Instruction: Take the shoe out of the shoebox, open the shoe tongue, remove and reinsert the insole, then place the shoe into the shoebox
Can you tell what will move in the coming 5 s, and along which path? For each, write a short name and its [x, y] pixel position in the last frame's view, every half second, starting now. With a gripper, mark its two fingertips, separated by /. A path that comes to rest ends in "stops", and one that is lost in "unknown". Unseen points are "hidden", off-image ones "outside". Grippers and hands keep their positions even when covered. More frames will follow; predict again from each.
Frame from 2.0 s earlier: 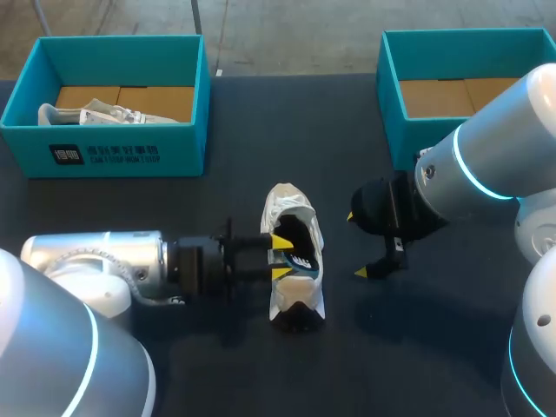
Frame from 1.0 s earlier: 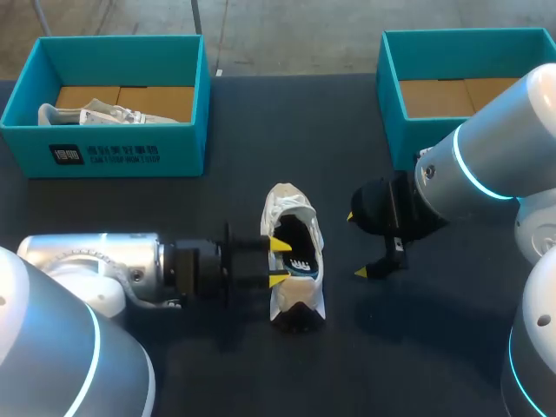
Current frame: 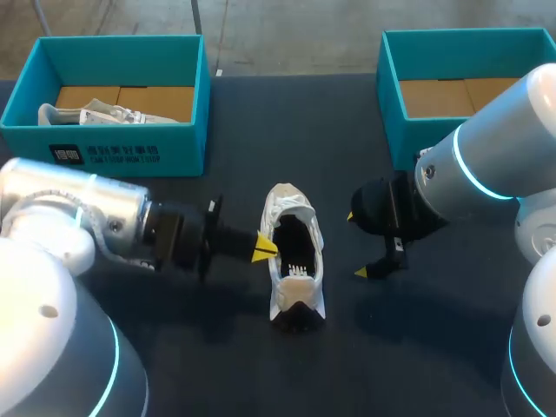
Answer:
robot's left gripper: [276, 251]/[276, 252] [271, 242]/[271, 243] [264, 238]/[263, 239] [269, 231]/[268, 232] [270, 230]/[269, 231] [270, 230]/[269, 231] [267, 230]/[267, 231] [265, 234]/[264, 234] [282, 240]/[281, 240] [294, 258]/[293, 258] [296, 270]/[296, 270]
robot's right gripper: [360, 273]/[353, 225] [360, 273]/[353, 225] [366, 266]/[359, 219] [389, 244]/[385, 198] [417, 215]/[410, 170] [440, 193]/[428, 148] [451, 182]/[436, 138] stops

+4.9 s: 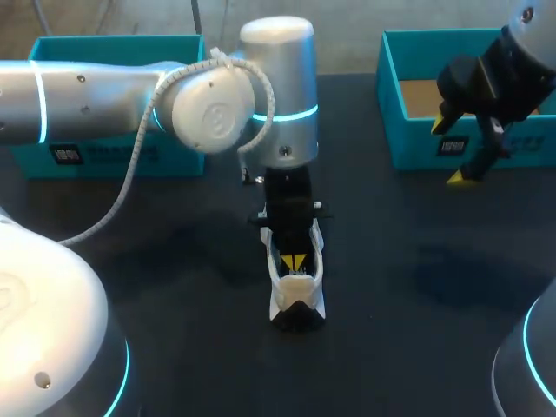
robot's left gripper: [295, 268]/[294, 268] [293, 275]/[293, 275] [297, 275]/[296, 275] [301, 284]/[300, 284] [299, 288]/[298, 288] [295, 278]/[294, 278] [297, 276]/[296, 276] [286, 247]/[285, 248] [297, 245]/[277, 248] [313, 241]/[267, 247] [307, 232]/[260, 238]

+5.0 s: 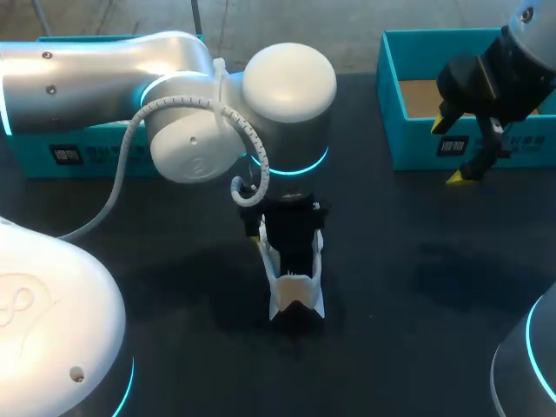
robot's left gripper: [307, 232]/[260, 238] [303, 214]/[256, 221] [311, 203]/[264, 211] [294, 204]/[263, 207] [303, 214]/[272, 216] [300, 228]/[277, 228] [299, 218]/[276, 219] [301, 229]/[287, 229] [292, 220]/[279, 220] [299, 235]/[288, 235] [301, 232]/[287, 234]

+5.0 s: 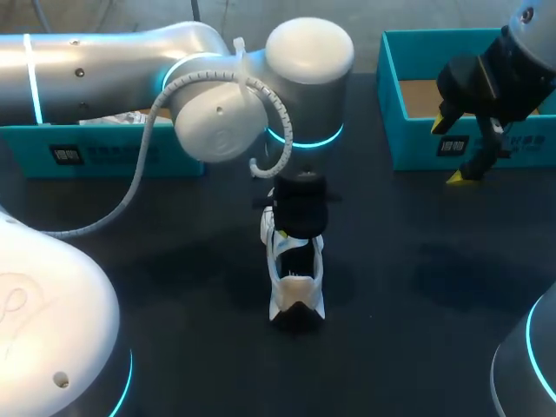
robot's left gripper: [301, 232]/[287, 234] [299, 235]/[284, 237] [304, 232]/[273, 245] [308, 230]/[263, 248] [315, 232]/[283, 266] [310, 247]/[292, 293] [303, 271]/[298, 322] [292, 271]/[290, 321] [295, 277]/[294, 324] [300, 283]/[301, 328] [303, 304]/[303, 321]

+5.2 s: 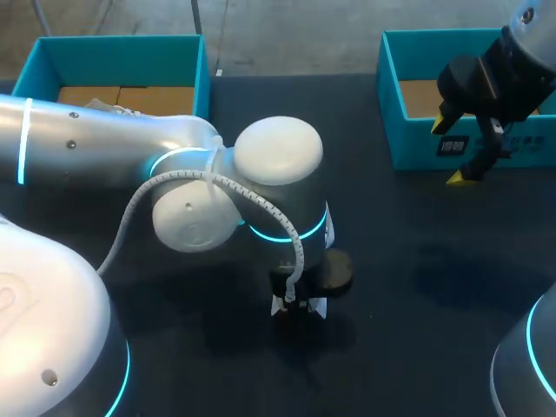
white sneaker: [301, 255] [288, 225] [275, 195] [262, 165] [264, 164] [239, 152] [197, 134] [142, 113] [98, 95] [68, 81] [43, 68]
robot's left gripper: [300, 313]/[300, 322] [293, 297]/[293, 305] [278, 259]/[277, 267] [259, 223]/[258, 231] [258, 223]/[257, 231] [227, 211]/[226, 218] [172, 191]/[170, 198] [120, 161]/[117, 168] [68, 145]/[65, 152] [37, 127]/[34, 133] [28, 116]/[26, 122]

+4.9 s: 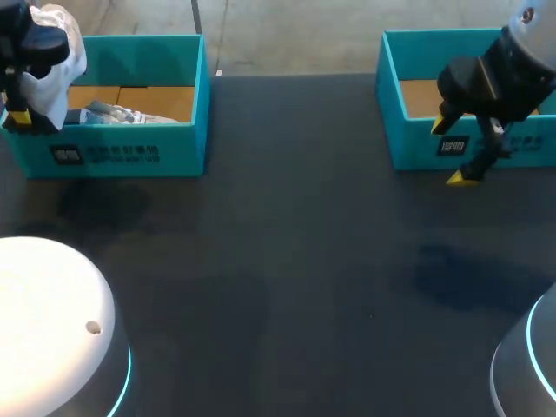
white sneaker: [43, 70] [40, 62] [34, 53] [25, 34] [31, 21] [40, 15] [46, 11] [59, 19] [68, 26] [76, 32] [83, 36]
robot's left gripper: [28, 117]/[25, 122] [28, 116]/[26, 122] [18, 100]/[15, 106] outside [8, 65]/[5, 70] [25, 53]/[23, 58] [25, 50]/[22, 55] [11, 46]/[4, 49] [11, 34]/[2, 35] [6, 34]/outside [17, 41]/[9, 40]

